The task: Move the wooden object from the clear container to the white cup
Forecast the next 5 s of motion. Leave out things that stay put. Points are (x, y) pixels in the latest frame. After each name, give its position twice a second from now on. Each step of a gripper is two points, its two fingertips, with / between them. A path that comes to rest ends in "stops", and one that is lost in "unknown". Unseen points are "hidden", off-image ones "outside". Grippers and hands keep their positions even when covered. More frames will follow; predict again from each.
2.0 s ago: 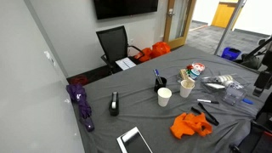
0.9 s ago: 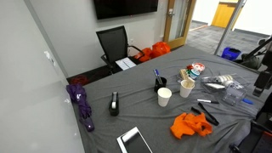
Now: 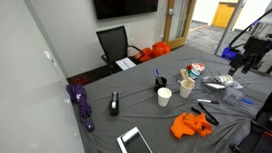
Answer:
gripper: (243, 72)/(231, 74) (220, 61)/(207, 60) (209, 54)/(198, 54) (207, 52)/(197, 53) (206, 53)/(196, 55) (199, 60)/(189, 62) (194, 64)/(185, 66) (192, 67)/(182, 68) (190, 69)/(181, 70) (189, 71)/(182, 72) (187, 71)/(182, 72)

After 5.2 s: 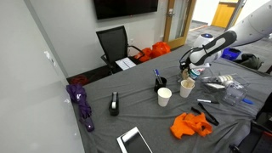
wooden block: (185, 75) (185, 75) (185, 75) (185, 75) (185, 75) (185, 75) (185, 75) (185, 75) (185, 72) (185, 67) (181, 63)
gripper: (187, 71)/(182, 72) (188, 71)/(182, 71) (190, 69)/(181, 70) (190, 70)/(181, 70) (188, 70)/(181, 71) (189, 70)/(180, 70) (188, 72)/(180, 72) (186, 71)/(181, 71) (187, 68)/(181, 68) (188, 63)/(182, 62) (185, 59)/(180, 57)

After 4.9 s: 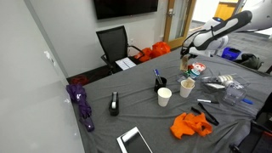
wooden block: (184, 63) (175, 61) (174, 64) (179, 68) (180, 70) (181, 68) (181, 68) (179, 70) (178, 73) (176, 76) (172, 79)
gripper: (187, 59)/(182, 58) (177, 57)/(172, 54) (177, 59)/(173, 56) (182, 64)/(178, 61) (182, 65)/(179, 62) (182, 64)/(182, 60) (182, 64)/(181, 60) (179, 65)/(179, 61) (176, 67)/(177, 66) (175, 70)/(177, 70) (171, 71)/(173, 72)

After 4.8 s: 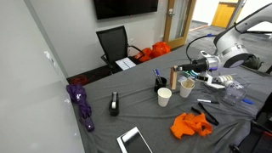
wooden block: (173, 78) (170, 80) (169, 82) (168, 83) (168, 84) (168, 85) (166, 89) (153, 101) (146, 108) stops
white paper cup: (164, 97) (164, 97) (164, 97) (164, 97) (164, 97) (164, 97) (165, 96) (155, 101) (150, 105) stops
gripper: (172, 71)/(175, 71) (170, 72)/(172, 74) (168, 75)/(171, 78) (167, 75)/(169, 79) (167, 77)/(169, 81) (167, 78)/(168, 83) (167, 79)/(168, 84) (168, 77)/(170, 85) (168, 76)/(170, 83) (171, 77)/(174, 83) (176, 76)/(181, 83)

